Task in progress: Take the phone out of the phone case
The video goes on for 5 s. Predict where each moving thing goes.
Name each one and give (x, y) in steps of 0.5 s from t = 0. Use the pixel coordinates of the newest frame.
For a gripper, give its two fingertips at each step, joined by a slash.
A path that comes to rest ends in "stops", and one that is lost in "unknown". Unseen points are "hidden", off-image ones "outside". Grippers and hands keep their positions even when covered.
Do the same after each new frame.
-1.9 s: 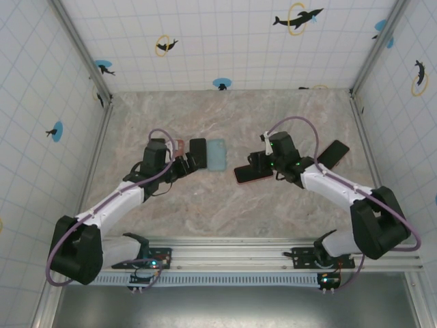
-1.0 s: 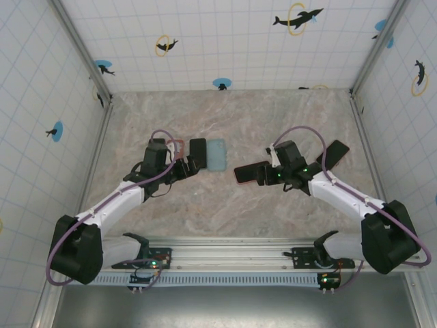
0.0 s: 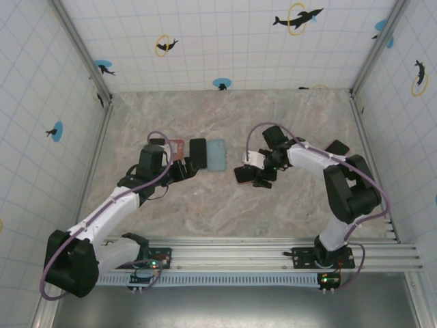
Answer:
black smartphone: (253, 172) (253, 172) (253, 173) (253, 173) (254, 167) (252, 163) (250, 158) (248, 154) (246, 150) (234, 124) (237, 119)
pink phone case: (253, 173) (253, 173) (253, 173) (253, 174) (254, 167) (251, 163) (249, 159) (247, 155) (245, 150) (234, 125) (237, 120)
robot's left gripper: (183, 171)/(200, 164) (181, 174)/(199, 168) (181, 175)/(198, 170) (180, 178)/(198, 172) (186, 174)/(203, 168) (213, 165)/(228, 161) (239, 154)/(245, 152) (246, 152)/(247, 152) (241, 139)/(242, 139) (226, 114)/(226, 113) (226, 112)/(227, 110)
robot's right gripper: (254, 185)/(257, 164) (253, 184)/(253, 163) (252, 184)/(251, 165) (252, 183)/(252, 167) (251, 175)/(257, 161) (245, 167)/(256, 156) (243, 166)/(254, 157) (243, 167)/(255, 159) (245, 162)/(258, 154) (243, 154)/(250, 156) (243, 144)/(244, 146)

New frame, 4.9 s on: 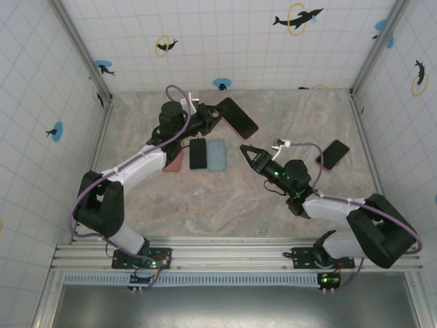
black smartphone: (237, 118) (236, 122) (234, 119) (232, 116) (231, 113) (230, 117) (233, 126) (233, 135) (231, 141) (228, 146) (226, 146)
pink phone case: (237, 119) (236, 123) (234, 120) (232, 117) (231, 113) (230, 117) (233, 127) (233, 135) (231, 140) (228, 146) (227, 146)
robot's left gripper: (227, 110)/(227, 109) (225, 114)/(225, 113) (224, 115)/(224, 114) (223, 113)/(223, 112) (219, 107)/(219, 106) (219, 110)/(220, 109) (227, 116)/(228, 116) (228, 128)/(228, 129) (225, 134)/(225, 135) stops
robot's right gripper: (242, 146)/(244, 148) (243, 141)/(243, 143) (238, 140)/(239, 141) (239, 139)/(239, 139) (236, 134)/(237, 134) (237, 138)/(238, 137) (245, 149)/(249, 145) (241, 161)/(243, 154) (238, 166)/(239, 162) stops

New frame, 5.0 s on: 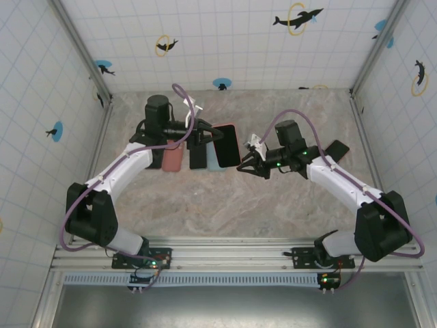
black smartphone: (226, 146) (227, 149) (226, 150) (224, 150) (223, 151) (226, 153) (229, 154) (232, 139) (235, 132) stops
pink phone case: (227, 146) (228, 148) (227, 149) (224, 149) (224, 150) (226, 152) (229, 154) (232, 139) (235, 133) stops
robot's left gripper: (223, 135)/(223, 136) (224, 137)/(224, 138) (224, 139)/(223, 140) (222, 139)/(221, 140) (221, 140)/(221, 141) (223, 139)/(223, 140) (228, 141)/(228, 142) (227, 125)/(228, 124) (230, 119)/(230, 118) (229, 118)/(229, 117) (230, 122)/(230, 119)
robot's right gripper: (237, 169)/(238, 164) (236, 173)/(236, 168) (235, 172)/(235, 169) (234, 172)/(234, 169) (234, 172)/(234, 170) (235, 170)/(235, 166) (232, 158)/(234, 153) (237, 154)/(240, 151) (242, 143)/(242, 144) stops

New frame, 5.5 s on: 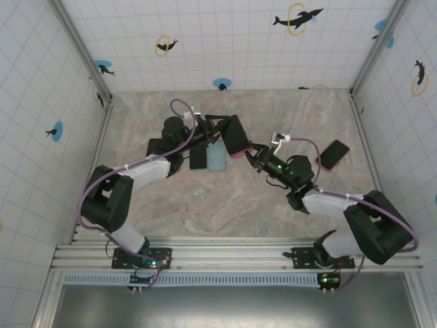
black smartphone: (234, 135) (237, 130) (236, 120) (232, 117) (229, 118) (228, 118) (228, 118) (229, 119) (243, 137) (246, 143) (245, 147)
pink phone case: (234, 137) (238, 133) (237, 122) (233, 120) (230, 120) (228, 121) (233, 124) (253, 130) (273, 139) (284, 146) (284, 150)
robot's left gripper: (227, 126)/(229, 119) (218, 130)/(221, 121) (224, 139)/(227, 129) (228, 137)/(228, 127) (229, 133)/(229, 126) (226, 129)/(226, 127) (227, 128)/(227, 126) (229, 128)/(229, 127) (241, 144)/(241, 143) (245, 150)/(245, 148) (244, 153)/(245, 152)
robot's right gripper: (241, 143)/(241, 143) (243, 138)/(243, 139) (241, 128)/(241, 129) (237, 126)/(237, 127) (234, 127)/(234, 128) (231, 128)/(231, 129) (234, 131)/(234, 132) (256, 137)/(257, 138) (275, 147)/(275, 148) (285, 153)/(285, 155) (285, 156)/(285, 158)

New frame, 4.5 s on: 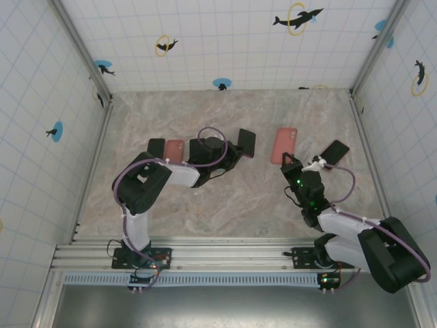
black smartphone: (246, 143) (245, 147) (244, 148) (243, 150) stops
pink phone case: (284, 146) (284, 150) (283, 151) (283, 152) (277, 156) (269, 155) (264, 152) stops
robot's left gripper: (245, 150)/(245, 148) (244, 153)/(245, 152) (244, 155)/(245, 154) (242, 162)/(244, 156) (239, 165)/(244, 157) (236, 168)/(244, 159) (231, 168)/(242, 160) (224, 158)/(240, 149) (217, 154)/(234, 146) (216, 154)/(233, 146) (220, 153)/(235, 145)
robot's right gripper: (285, 153)/(285, 154) (285, 156)/(286, 158) (285, 157)/(285, 158) (284, 158)/(284, 160) (279, 165)/(280, 166) (271, 161)/(272, 162) (266, 157)/(267, 158) (262, 152)/(266, 155) (261, 151)/(271, 156) (289, 143)/(306, 148) (327, 152)/(346, 164)

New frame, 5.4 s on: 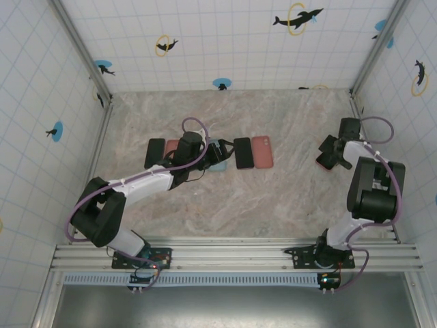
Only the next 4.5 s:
black smartphone in pink case: (333, 154) (333, 154) (334, 155) (328, 155) (305, 153) (281, 150) (274, 150) (270, 150) (270, 147) (267, 132)
robot's left gripper: (220, 155)/(235, 146) (220, 155)/(235, 146) (220, 155)/(235, 147) (222, 154)/(237, 146) (232, 147)/(246, 139) (255, 139)/(267, 135) (264, 143)/(271, 141) (267, 144)/(269, 143) (268, 140)/(269, 140) (260, 122)/(261, 122)
robot's right gripper: (326, 147)/(344, 160) (323, 151)/(341, 162) (325, 152)/(339, 162) (318, 151)/(333, 160) (295, 153)/(310, 157) (271, 151)/(285, 151) (264, 152)/(278, 151) (261, 154)/(275, 153) (262, 152)/(277, 150) (268, 153)/(279, 156)

